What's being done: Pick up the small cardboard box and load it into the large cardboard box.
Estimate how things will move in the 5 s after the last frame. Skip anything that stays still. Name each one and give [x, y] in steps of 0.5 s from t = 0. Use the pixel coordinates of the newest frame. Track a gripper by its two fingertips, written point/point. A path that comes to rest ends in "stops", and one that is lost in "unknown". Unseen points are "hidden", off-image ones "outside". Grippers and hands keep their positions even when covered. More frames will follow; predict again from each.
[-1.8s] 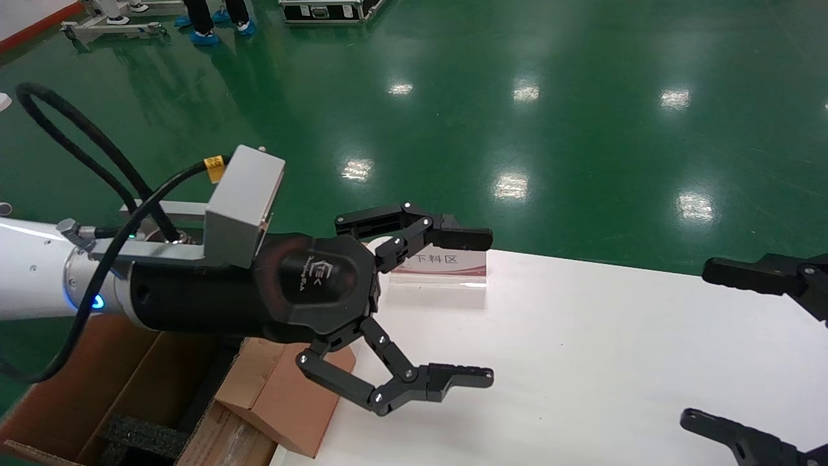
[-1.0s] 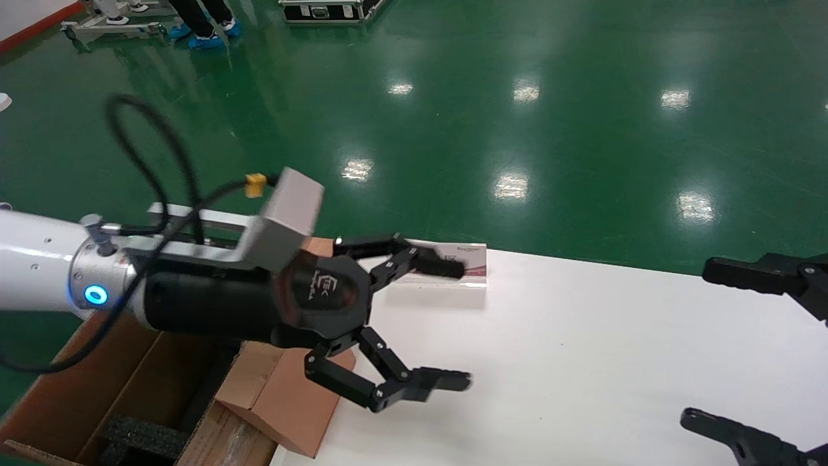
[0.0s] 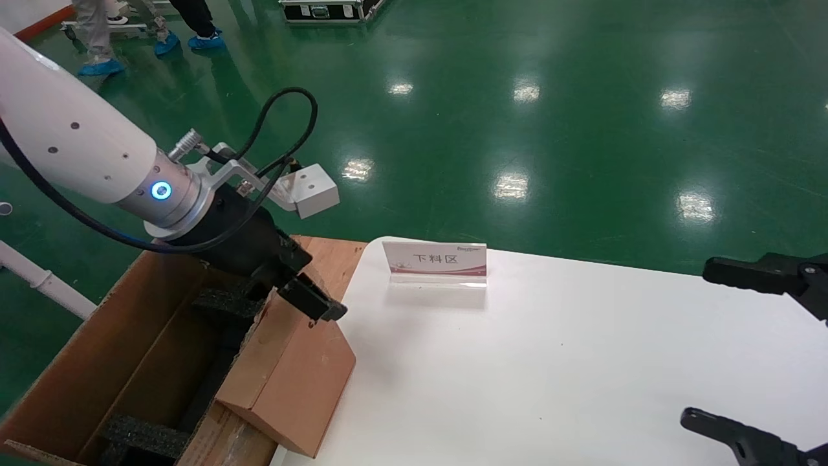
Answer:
small cardboard box: [290, 369] [290, 369] [290, 369] [290, 369] [290, 369] [293, 362] [306, 327] [282, 225] [186, 151] [111, 254] [98, 316]
left gripper: [309, 260]/[344, 312] [279, 287]/[310, 328] [269, 317]/[303, 359] [266, 330]/[301, 370] [263, 342]/[299, 379] [267, 343]/[298, 369] [272, 308]/[300, 329] [239, 208]/[266, 225] [142, 132]/[168, 148] [76, 231]/[101, 246] [70, 293]/[95, 308]
right gripper: [704, 271]/[682, 418] [704, 271]/[682, 418] [704, 271]/[682, 418] [704, 271]/[682, 418] [702, 272]/[680, 415] [691, 280]/[672, 396] [676, 303]/[666, 361] [668, 320]/[663, 337] stops

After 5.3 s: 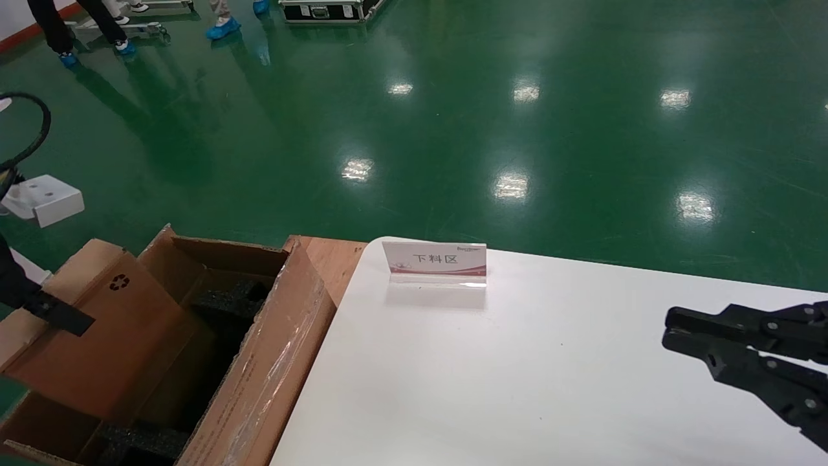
small cardboard box: [91, 333] [81, 344] [91, 334] [100, 329] [109, 338] [110, 353] [111, 355] [154, 375] [197, 395] stops
left gripper: [65, 312]/[89, 328] [61, 324]/[85, 338] [74, 309]/[98, 324] [85, 302]/[109, 316] [91, 312]/[116, 328] [89, 335]/[114, 351] [87, 338]/[113, 353] [89, 330]/[114, 353] [91, 322]/[116, 352] [180, 228]/[209, 271] [260, 215]/[286, 271]
right gripper: [668, 318]/[664, 338] [675, 294]/[661, 369] [695, 274]/[674, 404] [702, 271]/[680, 416] stops

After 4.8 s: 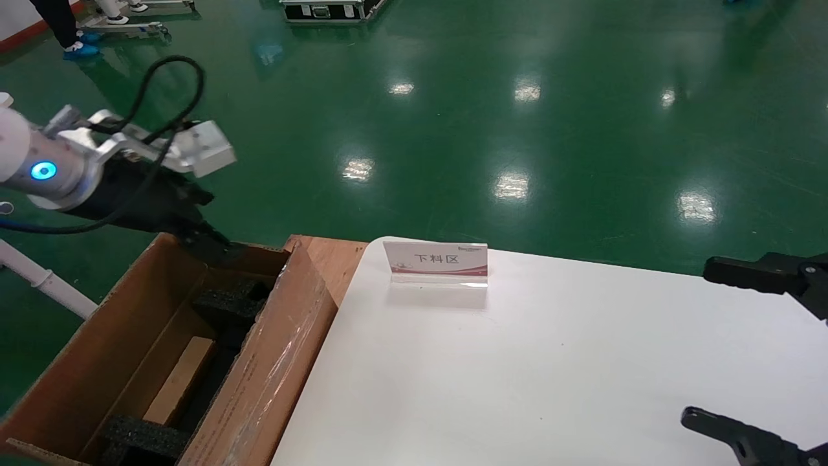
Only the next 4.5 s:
left gripper: [212, 198]/[239, 251] [331, 241]/[356, 302] [420, 267]/[437, 347] [484, 272]/[492, 377] [495, 248]/[499, 378] [486, 233]/[489, 371] [486, 234]/[489, 372] [489, 236]/[490, 375] stops

